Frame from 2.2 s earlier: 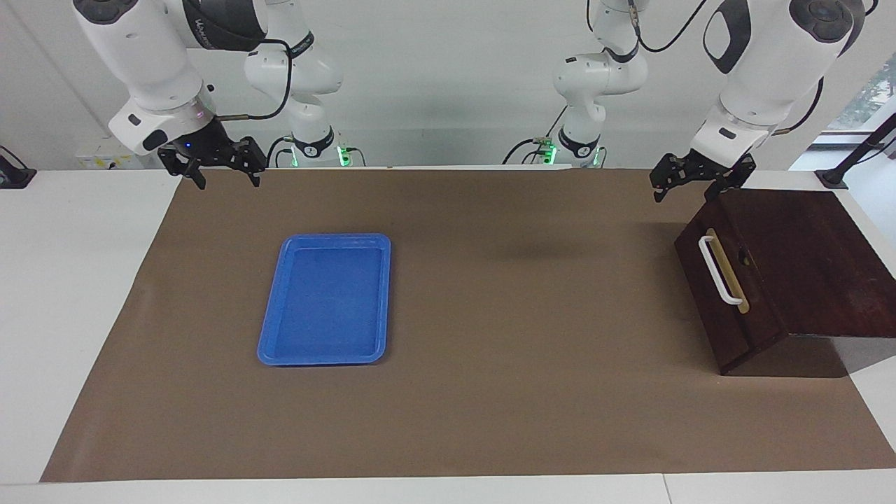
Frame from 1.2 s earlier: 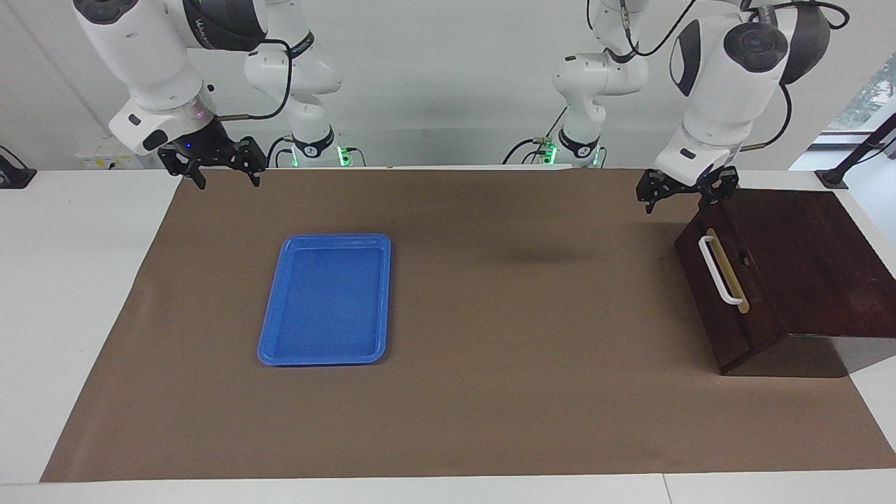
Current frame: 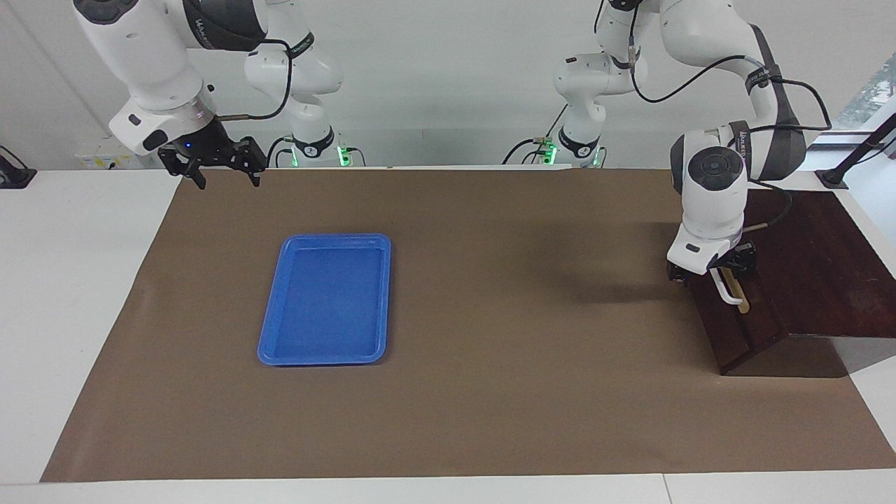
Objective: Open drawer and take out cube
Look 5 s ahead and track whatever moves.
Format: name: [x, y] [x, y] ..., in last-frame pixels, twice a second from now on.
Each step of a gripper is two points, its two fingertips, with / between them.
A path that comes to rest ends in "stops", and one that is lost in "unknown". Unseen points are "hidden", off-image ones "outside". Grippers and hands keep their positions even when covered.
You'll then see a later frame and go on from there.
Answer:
yellow cube: hidden hidden [743, 270] [724, 270] [700, 269] stops
wooden drawer with white handle: [764, 274] [764, 274] [755, 274] [735, 274] [713, 273] stops
robot's left gripper: [687, 284]/[733, 276] [676, 288]/[722, 281] [666, 289]/[712, 283] [634, 287]/[679, 285] [616, 284]/[660, 283] [622, 274]/[668, 271] [635, 253]/[682, 248] [709, 253]/[736, 229] [710, 269]/[710, 233] [718, 276]/[706, 239] [717, 278]/[706, 242]

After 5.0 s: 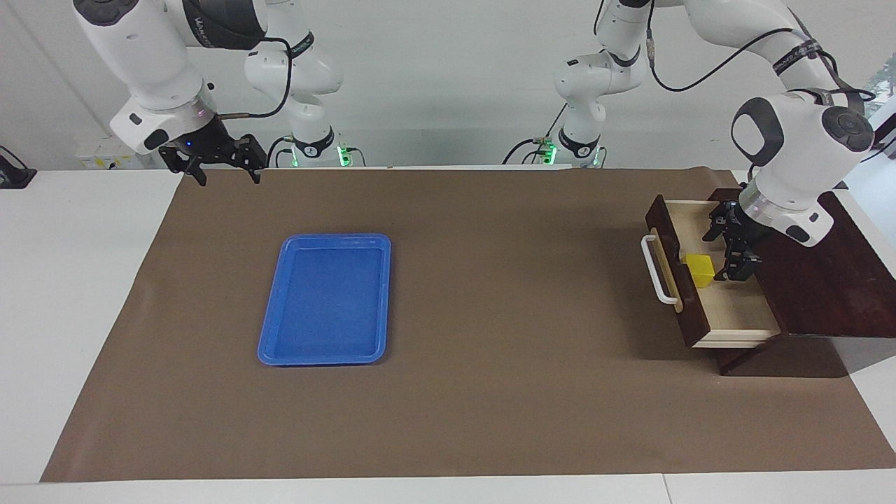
yellow cube: [700, 269] [700, 269] [700, 265] [693, 257] [636, 254] [578, 255] [558, 256] [553, 256] [549, 255] stops
robot's left gripper: [717, 278]/[706, 242] [711, 280]/[700, 245] [705, 276]/[699, 255] [714, 262]/[708, 240] [625, 267]/[617, 244] [577, 264]/[568, 242] [571, 268]/[562, 245] [563, 266]/[554, 244] stops
robot's right gripper: [206, 182]/[256, 179] [209, 182]/[259, 179] [217, 182]/[266, 178] [237, 180]/[283, 181] [324, 187]/[355, 205] [433, 216]/[445, 248] [479, 228]/[490, 263] [508, 234]/[524, 268] [513, 236]/[528, 273] [528, 235]/[542, 272] [530, 234]/[545, 270]

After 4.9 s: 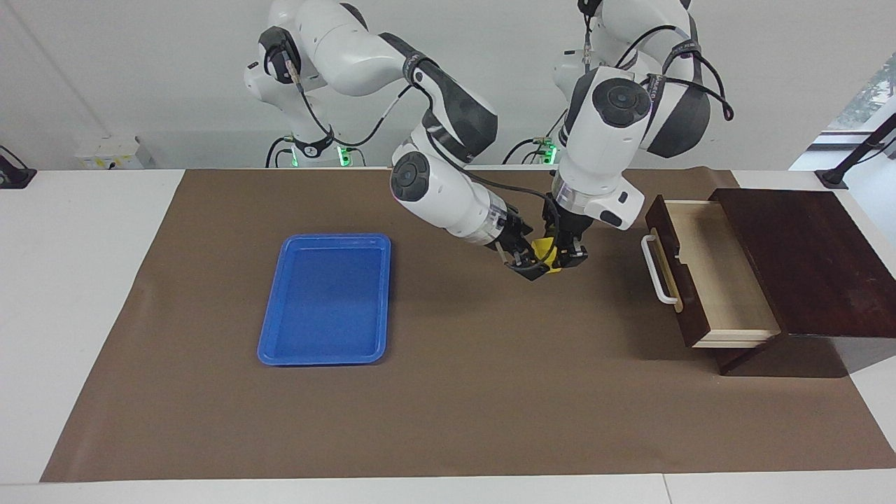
yellow cube: [546, 255] [544, 253] [542, 251] [521, 251] [465, 250] [393, 245] [336, 245] [343, 250] [358, 250] stops
wooden drawer with white handle: [713, 273] [713, 273] [713, 273] [713, 273] [713, 273] [713, 273] [721, 273] [748, 273] [764, 274] stops
robot's left gripper: [558, 266]/[550, 244] [554, 263]/[546, 241] [553, 263]/[545, 241] [568, 271]/[554, 233] [614, 276]/[607, 239] [651, 276]/[646, 240] [683, 280]/[680, 244] [732, 274]/[729, 239] [705, 272]/[701, 238] [650, 232]/[666, 203] [666, 210]/[708, 199]
robot's right gripper: [530, 234]/[545, 270] [533, 245]/[541, 267] [532, 245]/[540, 267] [526, 246]/[534, 268] [455, 244]/[462, 268] [347, 235]/[350, 256] [329, 244]/[331, 262] [351, 245]/[352, 264] stops

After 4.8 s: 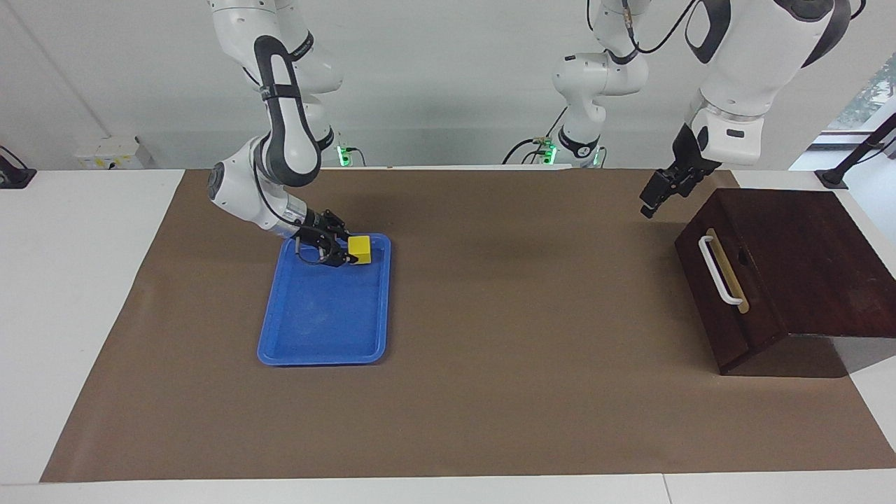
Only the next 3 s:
robot's left gripper: [649, 214]/[681, 194] [690, 209]/[735, 206] [675, 212]/[721, 212] [662, 207]/[708, 209] stops
robot's right gripper: [355, 243]/[356, 261] [357, 239]/[359, 262] [352, 234]/[359, 262] [298, 226]/[325, 243] [215, 214]/[261, 215] [199, 187]/[251, 187] [199, 191]/[249, 192]

